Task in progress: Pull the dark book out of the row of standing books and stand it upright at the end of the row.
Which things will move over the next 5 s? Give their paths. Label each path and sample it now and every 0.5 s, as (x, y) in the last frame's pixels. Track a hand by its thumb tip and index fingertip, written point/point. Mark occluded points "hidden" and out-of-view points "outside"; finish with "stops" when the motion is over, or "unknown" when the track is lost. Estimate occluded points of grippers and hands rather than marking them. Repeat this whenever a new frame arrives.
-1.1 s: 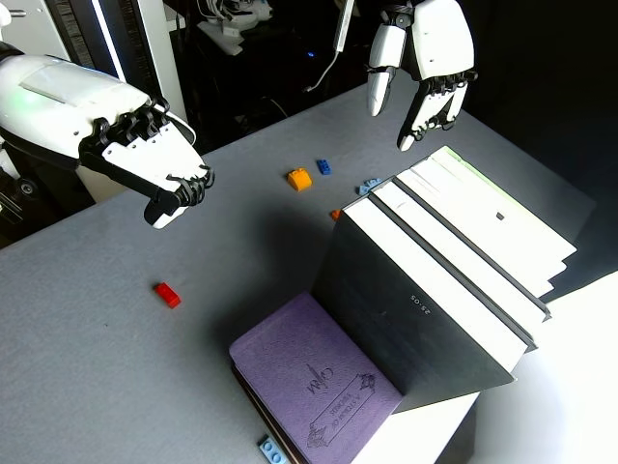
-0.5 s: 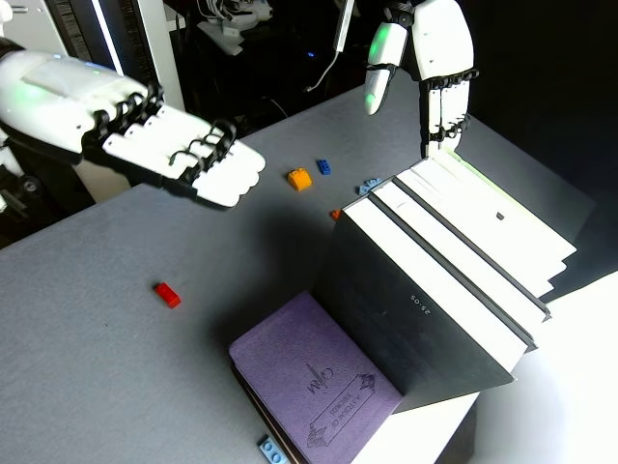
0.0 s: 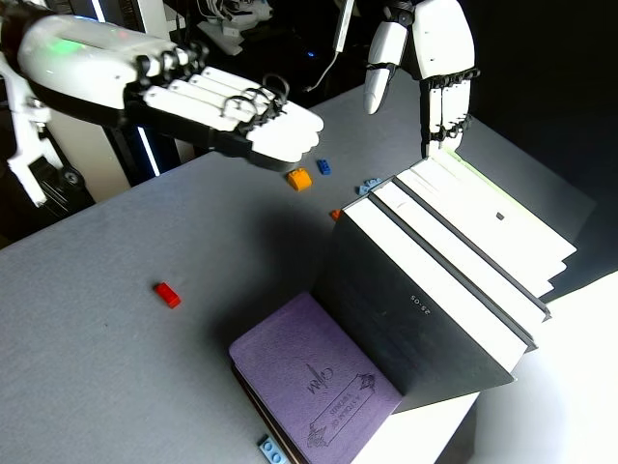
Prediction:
dark hardcover book: (418, 286) (418, 286) (418, 286) (417, 285) (412, 276) (388, 235) (359, 210) (357, 227) (355, 245) (350, 258) (345, 266)
left robot hand: (207, 120)/(317, 124) (282, 103)/(339, 164) (339, 109)/(392, 171) (338, 125)/(385, 189) (322, 123)/(370, 185) (288, 98)/(328, 155) (268, 96)/(298, 138) (262, 132)/(298, 153) (256, 167)/(298, 168) (240, 183)/(285, 180) (219, 183)/(265, 188)

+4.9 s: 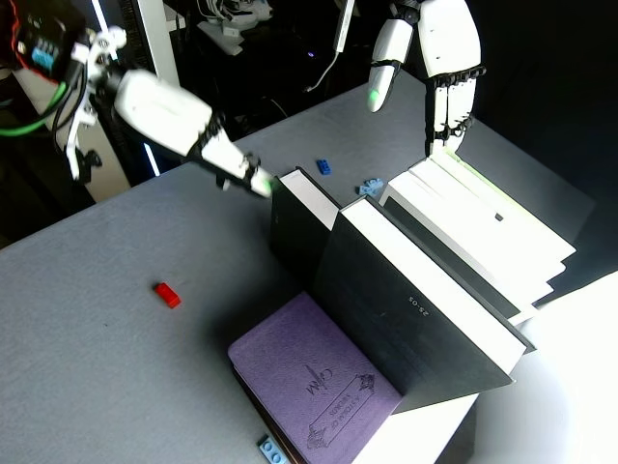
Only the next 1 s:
left robot hand: (223, 185)/(267, 188) (203, 177)/(254, 188) (182, 169)/(240, 188)

